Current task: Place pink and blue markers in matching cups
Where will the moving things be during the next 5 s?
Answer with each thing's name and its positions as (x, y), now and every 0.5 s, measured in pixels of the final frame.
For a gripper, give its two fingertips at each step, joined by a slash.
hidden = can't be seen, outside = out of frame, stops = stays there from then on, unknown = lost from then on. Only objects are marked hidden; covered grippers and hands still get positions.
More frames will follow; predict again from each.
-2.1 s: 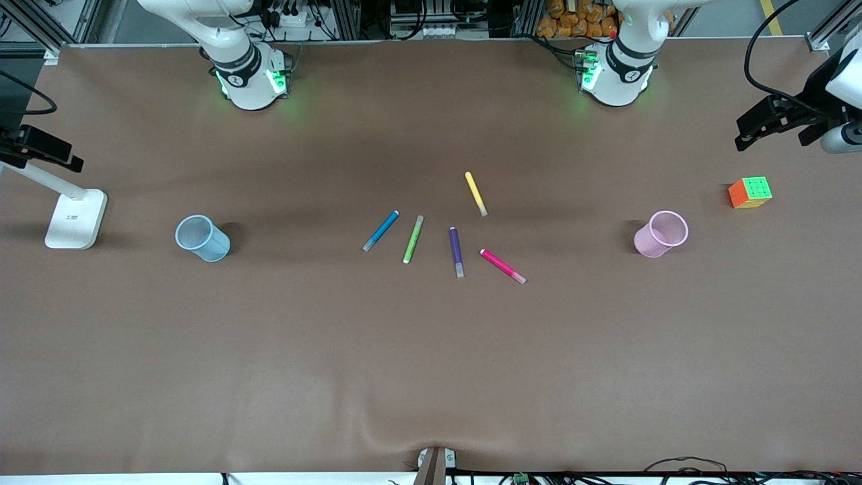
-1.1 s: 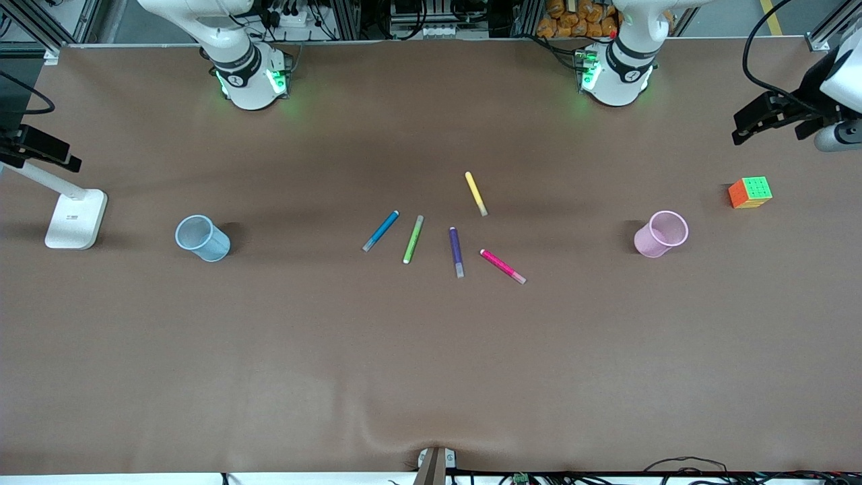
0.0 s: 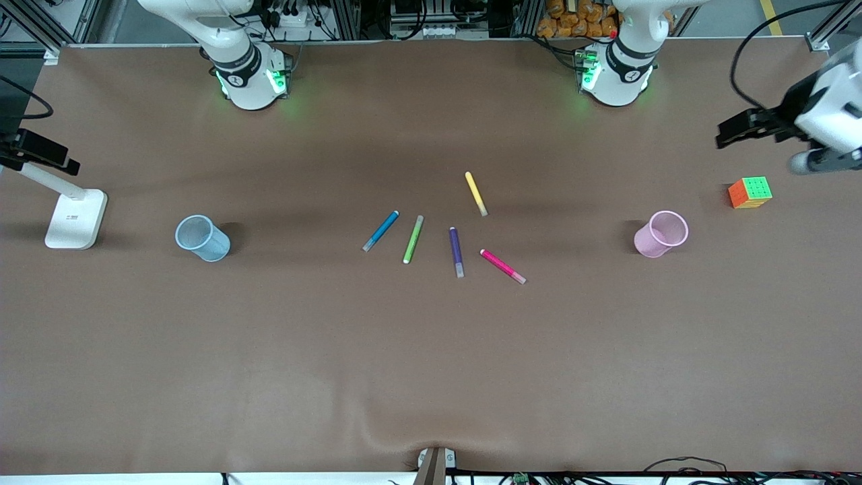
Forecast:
robot's left gripper: (723, 145)/(777, 138) (661, 167)/(710, 166) (622, 181)/(665, 176) (582, 193)/(623, 182) (555, 211)/(592, 196) (538, 231)/(572, 214) (529, 265)/(554, 241) (522, 279)/(544, 253) (508, 281)/(525, 258) (502, 281)/(515, 260) (506, 280)/(516, 264)
robot's right gripper: (24, 166)/(76, 170) (33, 173)/(84, 178) (51, 188)/(99, 193) (43, 195)/(92, 201) (45, 201)/(95, 207) (56, 208)/(105, 214) (98, 208)/(139, 220) (124, 199)/(159, 215) (157, 193)/(189, 213) (230, 188)/(260, 213) (291, 187)/(315, 214)

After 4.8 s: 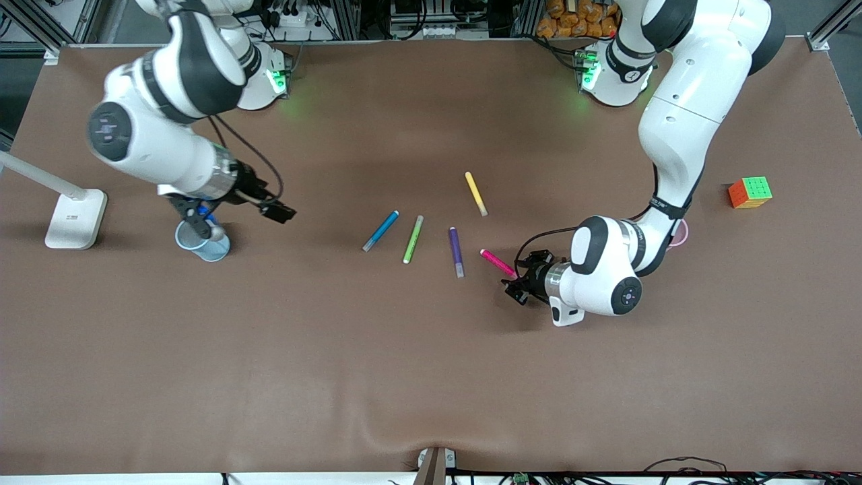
pink marker: (502, 267) (501, 267) (504, 274) (539, 260) (589, 244) (638, 229) (683, 220) (697, 223) (700, 231) (693, 234) (683, 234)
blue marker: (381, 230) (381, 230) (381, 230) (381, 230) (381, 230) (377, 231) (369, 233) (329, 238) (255, 230) (202, 224) (197, 224)
robot's left gripper: (505, 281)/(517, 263) (507, 278)/(514, 267) (513, 282)/(516, 276) (549, 271)/(553, 265) (606, 255)/(610, 249) (661, 236)/(666, 229) (698, 228)/(703, 222) (712, 229)/(717, 223) (710, 236)/(714, 231) (701, 239)/(705, 234) (689, 240)/(694, 235)
robot's right gripper: (265, 188)/(292, 214) (329, 191)/(349, 219) (378, 192)/(397, 219) (381, 199)/(397, 219) (385, 211)/(395, 225) (392, 214)/(397, 220) (387, 219)/(390, 224) (352, 220)/(356, 225) (277, 201)/(282, 206) (209, 195)/(213, 200) (193, 198)/(196, 203)

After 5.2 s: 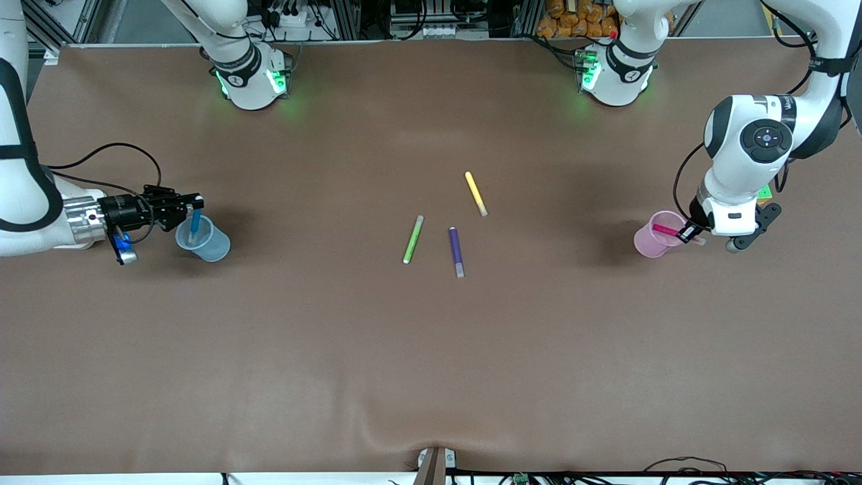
robot's left gripper: (687, 240)/(691, 235) (682, 240)/(686, 235) (674, 246)/(693, 227) (682, 249)/(708, 223) (694, 251)/(722, 222) (709, 248)/(740, 218) (748, 234)/(789, 208) (791, 211)/(843, 193) (801, 202)/(861, 193) (807, 187)/outside (790, 169)/(855, 166)
robot's right gripper: (200, 197)/(203, 202) (200, 197)/(203, 202) (200, 195)/(208, 211) (166, 193)/(184, 220) (123, 194)/(154, 218) (104, 192)/(139, 215) (87, 191)/(126, 215) (70, 181)/(109, 205) (74, 165)/(111, 181) (34, 161)/(81, 175) (22, 145)/(73, 159)

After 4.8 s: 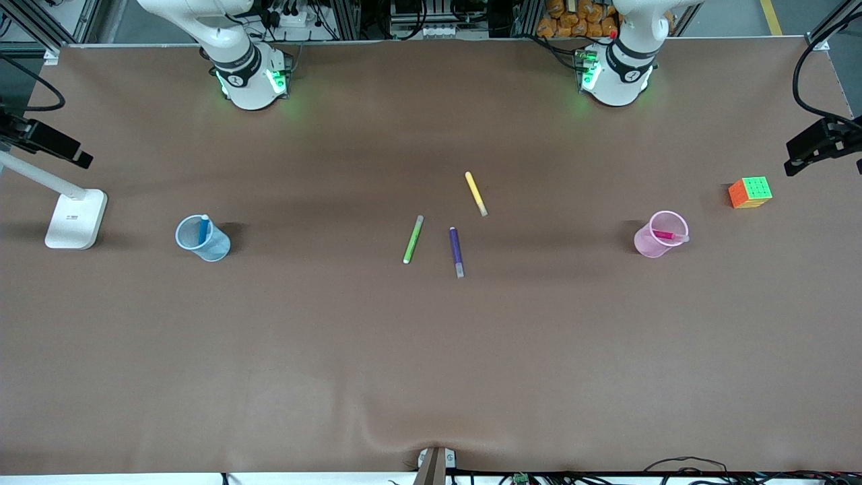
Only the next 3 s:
robot's left gripper: (792, 174)/(860, 171) (790, 162)/(855, 159) (778, 155)/(840, 152) (777, 152)/(839, 148) stops
robot's right gripper: (40, 149)/(88, 163) (11, 140)/(63, 154) (15, 141)/(71, 147) (7, 145)/(66, 145) (3, 145)/(63, 146) (10, 148)/(69, 149) (27, 151)/(83, 155)

